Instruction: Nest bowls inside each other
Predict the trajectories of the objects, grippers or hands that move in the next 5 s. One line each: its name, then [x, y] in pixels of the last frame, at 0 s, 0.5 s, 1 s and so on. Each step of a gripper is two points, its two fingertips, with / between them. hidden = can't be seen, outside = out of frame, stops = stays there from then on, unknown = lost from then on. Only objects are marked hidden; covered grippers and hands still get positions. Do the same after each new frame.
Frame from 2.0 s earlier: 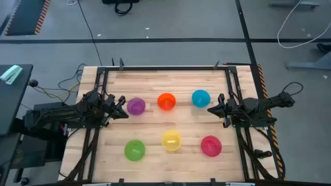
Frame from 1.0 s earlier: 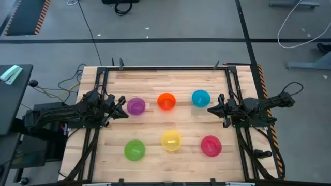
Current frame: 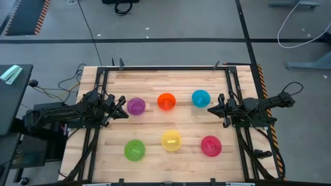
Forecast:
robot's left gripper: [129, 117]/[128, 117] [129, 117]/[128, 117] [129, 116]/[128, 117] [128, 107]/[127, 107] [129, 97]/[129, 97] [124, 89]/[123, 89] [126, 89]/[126, 90] [130, 82]/[131, 82] [131, 84]/[132, 85] [133, 86]/[135, 88] [131, 90]/[133, 92]
robot's right gripper: [208, 110]/[208, 109] [208, 110]/[208, 109] [208, 110]/[208, 109] [209, 109]/[209, 108] [220, 99]/[220, 98] [224, 96]/[224, 96] [219, 92]/[219, 91] [223, 90]/[223, 89] [223, 96]/[226, 94] [223, 94]/[226, 92] [210, 89]/[213, 87]

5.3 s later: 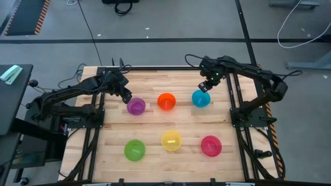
blue plastic bowl: [201, 99] [201, 99] [200, 99] [199, 100] [198, 94] [204, 105] [209, 123] [212, 144] [212, 146] stops
robot's left gripper: [130, 91]/[132, 93] [130, 91]/[132, 93] [130, 91]/[132, 93] [130, 91]/[131, 92] [130, 91]/[131, 92] [127, 93]/[128, 95] [127, 93]/[128, 95] [127, 93]/[128, 95] [126, 94]/[128, 96] stops
robot's right gripper: [206, 89]/[209, 87] [207, 97]/[210, 95] [203, 98]/[206, 97] [204, 99]/[204, 99] [202, 92]/[202, 92] [207, 95]/[207, 95] [216, 121]/[216, 121] [218, 137]/[218, 137] [217, 141]/[217, 141] stops

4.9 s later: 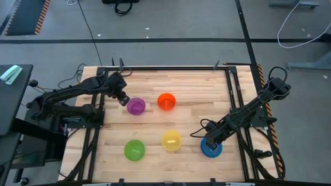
purple plastic bowl: [136, 106] [136, 106] [136, 106] [136, 106] [138, 105] [145, 96] [157, 87] [163, 93] [164, 96] [166, 99] [166, 101]
robot's left gripper: [126, 95]/[127, 96] [125, 98]/[127, 100] [129, 98]/[132, 101] [129, 103]/[132, 105] [134, 103]/[134, 103] [141, 94]/[141, 94] [153, 76]/[153, 76] [161, 93]/[161, 93] [164, 93]/[164, 93] stops
robot's right gripper: [216, 142]/[217, 141] [215, 143]/[218, 141] [214, 140]/[217, 138] [215, 139]/[218, 136] [214, 138]/[217, 135] [214, 137]/[217, 134] [212, 133]/[215, 131] stops

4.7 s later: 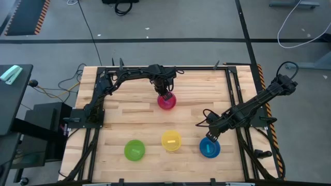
green plastic bowl: [134, 150] [134, 150] [134, 150] [134, 150] [134, 150] [134, 150] [134, 150] [134, 150] [135, 152] [136, 151] [139, 145]
robot's left gripper: [163, 95]/[164, 95] [161, 95]/[163, 97] [162, 89]/[165, 93] [155, 92]/[158, 97] [155, 107]/[157, 113] [147, 129]/[149, 134] [121, 136]/[124, 139] [123, 137]/[125, 139] [127, 141]/[129, 144] [130, 142]/[132, 144] [133, 138]/[134, 139]
robot's right gripper: [211, 134]/[213, 131] [211, 134]/[213, 131] [211, 134]/[213, 131] [208, 135]/[211, 132] [207, 135]/[210, 132] [206, 136]/[208, 133] [203, 137]/[205, 134] [201, 137]/[203, 134] [201, 137]/[202, 134] [200, 137]/[202, 134] [195, 129]/[197, 127]

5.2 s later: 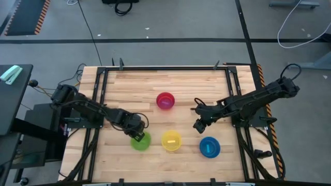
green plastic bowl: [141, 141] [146, 125] [152, 107] [159, 96] [165, 98] [165, 100] stops
robot's left gripper: [135, 135]/[135, 135] [140, 123]/[140, 123] [146, 97]/[146, 97] [154, 91]/[154, 91] [160, 93]/[160, 93] [159, 93]/[160, 94] [158, 93]/[160, 95] [149, 84]/[151, 86] [145, 83]/[147, 85] stops
robot's right gripper: [194, 127]/[196, 125] [185, 130]/[187, 127] [180, 135]/[182, 132] [182, 137]/[184, 133] [184, 140]/[185, 136] [183, 140]/[185, 137] [182, 140]/[184, 136] [178, 131]/[181, 128] [178, 134]/[180, 131] [177, 137]/[180, 134] [178, 136]/[179, 135]

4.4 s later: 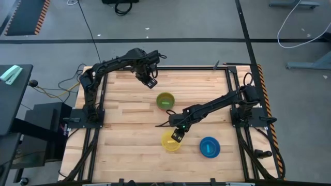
yellow plastic bowl: [171, 141] [173, 141] [175, 141] [190, 134] [207, 143] [209, 145] stops
robot's left gripper: [145, 83]/[147, 85] [145, 83]/[147, 85] [146, 83]/[148, 85] [148, 84]/[150, 86] [149, 83]/[151, 85] [149, 83]/[151, 85] [150, 83]/[152, 85] [151, 82]/[153, 85] [154, 83]/[156, 85] [159, 92]/[161, 94] [160, 94]/[162, 96]
robot's right gripper: [177, 136]/[179, 133] [178, 136]/[179, 134] [179, 134]/[179, 134] [195, 126]/[195, 126] [212, 134]/[212, 134] [213, 138]/[213, 138] [215, 140]/[215, 140] [213, 141]/[214, 140] [214, 141]/[216, 138] [214, 136]/[216, 133] [213, 134]/[216, 131]

